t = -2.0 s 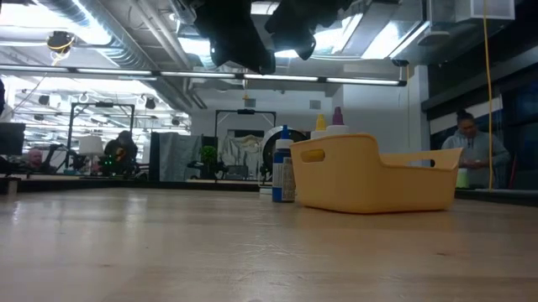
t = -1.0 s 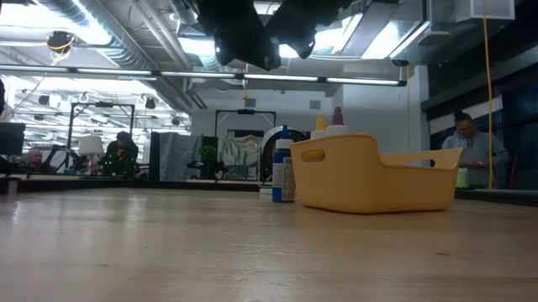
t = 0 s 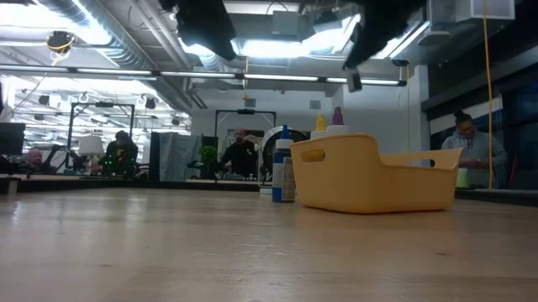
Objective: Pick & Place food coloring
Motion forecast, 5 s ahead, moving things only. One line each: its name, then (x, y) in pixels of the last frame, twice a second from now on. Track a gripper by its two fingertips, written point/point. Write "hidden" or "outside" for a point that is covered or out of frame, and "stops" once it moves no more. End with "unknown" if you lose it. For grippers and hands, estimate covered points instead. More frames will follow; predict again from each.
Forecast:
yellow-capped food coloring bottle: (320, 160) (320, 160) (320, 160) (322, 160) (324, 160) (327, 160) (329, 160) stops
purple-capped food coloring bottle: (338, 158) (338, 158) (338, 158) (339, 158) (341, 158) (344, 158) (347, 158) stops
small dark bottle with white cap: (353, 79) (375, 128) (388, 157) hidden hidden hidden hidden hidden hidden hidden hidden
robot's left gripper: (233, 60)/(232, 41) (234, 57)/(234, 38) (240, 51)/(240, 30) (245, 50)/(246, 31) (245, 51)/(246, 31) (247, 50)/(248, 31) (247, 50)/(248, 31) (247, 50)/(248, 31) (221, 29)/(214, 3) (77, 66)/(36, 31) outside
robot's right gripper: (348, 68)/(347, 70) (378, 133)/(378, 134) (382, 158)/(382, 159) (381, 166)/(382, 167) (379, 167)/(380, 169) (378, 182)/(379, 182) (376, 181)/(377, 182) (371, 174)/(372, 174) (340, 87)/(338, 89) (347, 18)/(340, 25) (331, 16)/(327, 23)

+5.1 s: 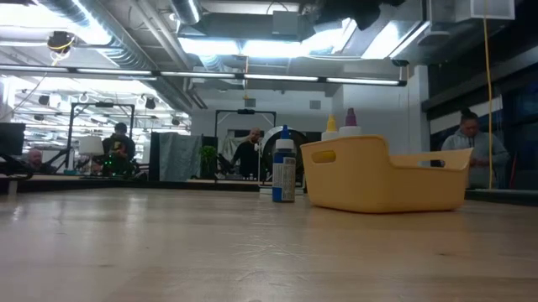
small dark bottle with white cap: hidden hidden hidden hidden hidden hidden (45, 80) (130, 61) (168, 56) (175, 56) (181, 54)
robot's left gripper: outside outside outside outside outside outside outside (126, 96)/(120, 87) (168, 78)/(164, 71) (175, 77)/(172, 70) (182, 74)/(179, 67)
robot's right gripper: (328, 11)/(324, 19) outside/(320, 6) outside/(318, 13) outside/(318, 13) outside/(318, 13) outside/(318, 13) outside/(318, 12) outside/(285, 5) outside/(204, 33) (175, 24)/(183, 53) (178, 30)/(184, 54)

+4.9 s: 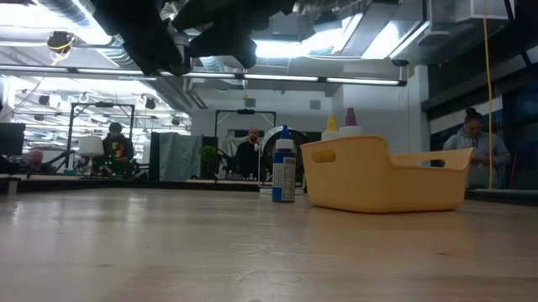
small dark bottle with white cap: (181, 54) (182, 54) (179, 51) (187, 47) (187, 46) (182, 33) (256, 67) (341, 83) (382, 122) (388, 135) (395, 148)
robot's left gripper: (181, 74)/(178, 67) (182, 74)/(179, 67) (183, 72)/(180, 65) (191, 66)/(188, 59) (191, 65)/(187, 57) (179, 45)/(167, 18) (135, 37)/(120, 7) (140, 36)/(129, 10) (162, 50)/(158, 29) (168, 53)/(166, 34) (168, 52)/(163, 34)
robot's right gripper: (177, 28)/(185, 55) (180, 32)/(182, 41) (181, 28)/(182, 34) (182, 23)/(185, 45) (182, 34)/(184, 41) (184, 27)/(185, 35) (251, 56)/(251, 59) (333, 73)/(335, 75) (379, 116)/(382, 117) (379, 138)/(383, 139) (389, 143)/(393, 143)

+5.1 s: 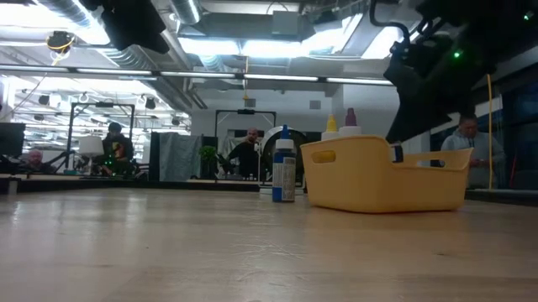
small dark bottle with white cap: (396, 151) (403, 164) hidden hidden hidden hidden hidden hidden hidden hidden hidden
robot's left gripper: (167, 52)/(163, 34) (167, 51)/(161, 33) (162, 49)/(153, 29) (163, 48)/(154, 28) (163, 47)/(155, 27) (163, 47)/(155, 26) (166, 44)/(157, 22) (137, 28)/outside (5, 66)/outside outside (2, 258)/outside
robot's right gripper: (391, 144)/(395, 145) (399, 157)/(403, 158) (385, 172)/(390, 172) (384, 174)/(388, 174) (376, 183)/(381, 183) (374, 184)/(382, 184) (365, 166)/(374, 165) (377, 99)/(382, 98) (358, 18)/(360, 24) (361, 9)/(360, 18) (367, 6)/(362, 15)

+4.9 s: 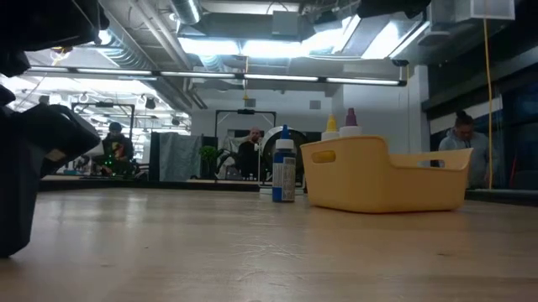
small green-labeled bottle with white cap: hidden (2, 200) (31, 200) (66, 186) (178, 81) hidden (367, 28) (381, 64) (398, 109) (411, 145) hidden
robot's left gripper: outside (11, 255)/outside (55, 231)/(0, 229) (87, 207)/(62, 200) (178, 106)/(169, 93) outside (353, 20)/(356, 13) (401, 71)/(403, 67) (410, 102)/(412, 99) (415, 144)/(418, 142) (418, 162)/(421, 161)
robot's right gripper: (366, 6)/(362, 15) (367, 6)/(362, 15) (367, 7)/(362, 16) (367, 7)/(362, 16) (363, 6)/(359, 14) outside outside outside stops

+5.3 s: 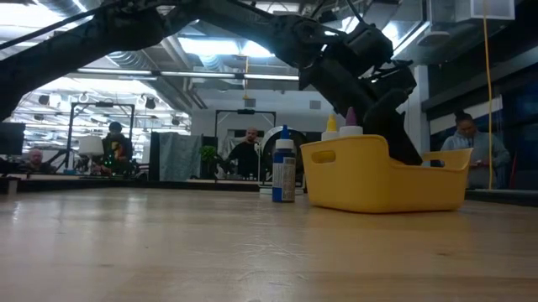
robot's left gripper: (418, 165)/(421, 165) (418, 172)/(421, 172) (419, 178)/(422, 178) (430, 168)/(433, 169) (432, 168)/(435, 168) (433, 167)/(436, 167) (433, 171)/(436, 171) (432, 172)/(436, 172) (428, 163)/(432, 164) (394, 102)/(397, 103) (293, 94)/(293, 91)

